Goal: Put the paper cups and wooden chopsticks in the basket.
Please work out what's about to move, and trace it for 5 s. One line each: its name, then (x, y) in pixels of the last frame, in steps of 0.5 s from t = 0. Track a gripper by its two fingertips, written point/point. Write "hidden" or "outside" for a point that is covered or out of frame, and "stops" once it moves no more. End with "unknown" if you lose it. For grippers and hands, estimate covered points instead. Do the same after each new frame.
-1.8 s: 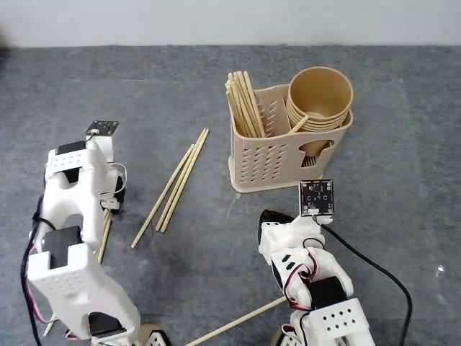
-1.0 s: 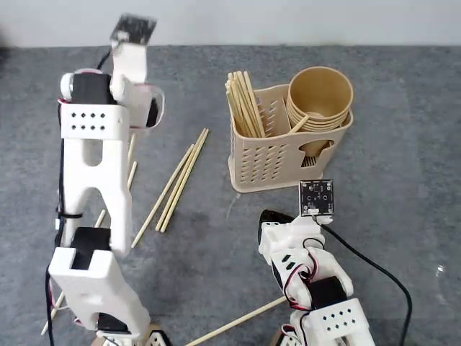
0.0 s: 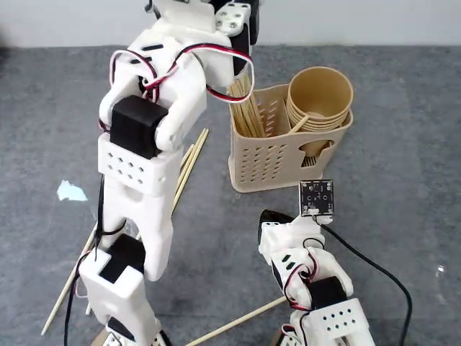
wooden chopstick: (238, 47) (244, 61) (275, 139) (279, 141) stops
wooden chopstick: hidden hidden hidden (119, 216) (119, 216) (119, 216) (119, 216) (118, 215) (121, 198) (126, 197) (129, 213)
wooden chopstick: (104, 250) (104, 250) (104, 250) (104, 250) (104, 250) (104, 250) (104, 250) (104, 251) (116, 253) (125, 255) (126, 255)
left gripper: (236, 9)/(244, 9) (243, 23)/(251, 23) (207, 48)/(240, 54) (111, 96)/(141, 94) (93, 165)/(120, 167) (101, 199)/(128, 204) (106, 208)/(134, 214) (114, 209)/(128, 213) (119, 196)/(127, 199) (124, 195)/(131, 197) (129, 208)/(136, 211)

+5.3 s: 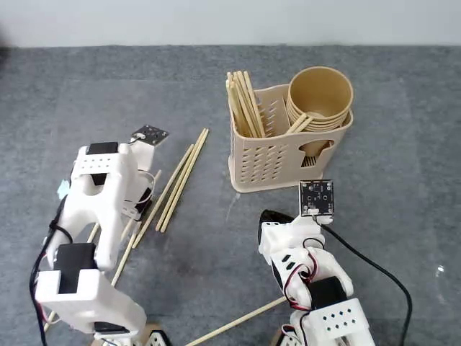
wooden chopstick: (132, 222) (136, 227) (137, 231) (135, 231) (136, 234) (138, 236) (136, 235) (134, 231) (133, 236) (135, 237) (136, 232)
left gripper: (133, 216)/(139, 218) (139, 221)/(146, 225) (140, 224)/(146, 228) (138, 225)/(145, 229) (136, 227)/(148, 234) (138, 229)/(149, 237) (139, 227)/(147, 232) (138, 221)/(145, 226) (136, 225)/(152, 233) (138, 226)/(152, 234) (140, 224)/(148, 229)

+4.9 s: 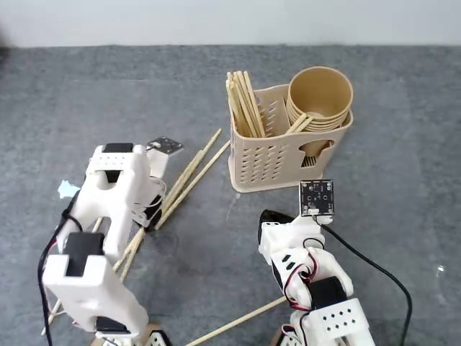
wooden chopstick: (137, 236) (130, 218) (125, 224) (122, 233) (122, 234) (121, 233) (119, 232) stops
wooden chopstick: (131, 259) (112, 241) (107, 245) (99, 252) (95, 254) (95, 253) (94, 252) (94, 251) stops
wooden chopstick: (73, 272) (73, 272) (73, 272) (73, 272) (73, 272) (72, 271) (69, 269) (65, 267) stops
left gripper: (141, 226)/(149, 231) (133, 215)/(141, 221) (126, 218)/(134, 224) (121, 221)/(132, 228) (120, 219)/(136, 228) (120, 216)/(138, 225) (121, 216)/(135, 223) (122, 216)/(131, 222) (122, 214)/(131, 220) (120, 212)/(136, 220) (119, 209)/(140, 220)

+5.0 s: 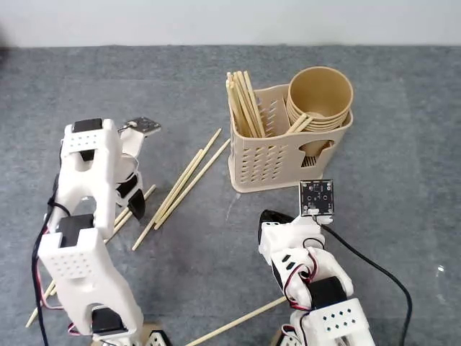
wooden chopstick: (115, 231) (114, 231) (115, 230) (134, 241) stops
left gripper: (119, 209)/(140, 220) (121, 208)/(139, 217) (123, 200)/(130, 205) (111, 192)/(119, 196) (89, 209)/(100, 215) (67, 227)/(81, 235) (68, 243)/(91, 253) (78, 247)/(109, 261) (78, 238)/(108, 252) (78, 230)/(101, 242) (83, 231)/(106, 244)

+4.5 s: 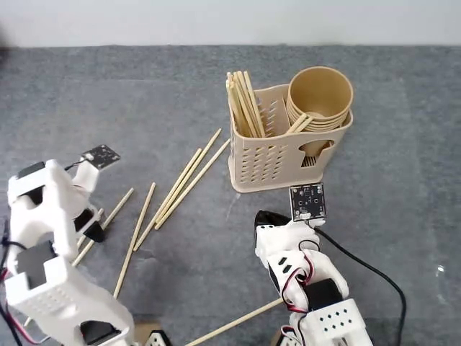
wooden chopstick: (91, 241) (95, 242) (98, 242) (102, 243) (100, 241) (100, 228) (114, 182) (142, 103) (171, 48) (207, 87) (244, 127)
wooden chopstick: (66, 265) (67, 266) (69, 266) (71, 266) (68, 263) (63, 253) (81, 211) (125, 128) (168, 68) (205, 100) (242, 132)
left gripper: (78, 230)/(101, 242) (83, 231)/(106, 244) (88, 232)/(112, 246) (94, 234)/(117, 247) (101, 229)/(117, 239) (105, 220)/(112, 226) (112, 174)/(119, 180) (137, 83)/(147, 88) (162, 13)/(176, 17) (188, 26)/(210, 32) (214, 40)/(244, 47)

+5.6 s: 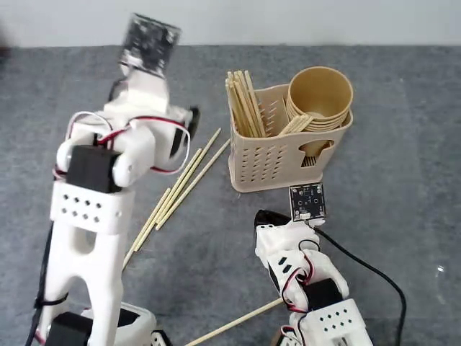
wooden chopstick: (167, 200) (167, 200) (169, 200) (172, 197) (172, 195) (167, 185) (161, 147) (169, 113) (205, 76) (232, 53) (250, 62)
wooden chopstick: (187, 177) (187, 177) (187, 177) (187, 175) (185, 172) (180, 157) (170, 108) (173, 77) (209, 54) (237, 40) (251, 49)
wooden chopstick: (194, 183) (194, 183) (194, 183) (188, 180) (182, 176) (175, 163) (158, 122) (166, 90) (200, 67) (226, 51) (245, 50)
left gripper: (166, 105)/(197, 108) (153, 166)/(178, 170) (169, 182)/(192, 191) (176, 181)/(189, 187) (177, 178)/(185, 182) (172, 163)/(180, 168) (163, 120)/(171, 123) (167, 84)/(177, 87) (200, 59)/(212, 60) (226, 36)/(240, 37) (247, 34)/(259, 36)

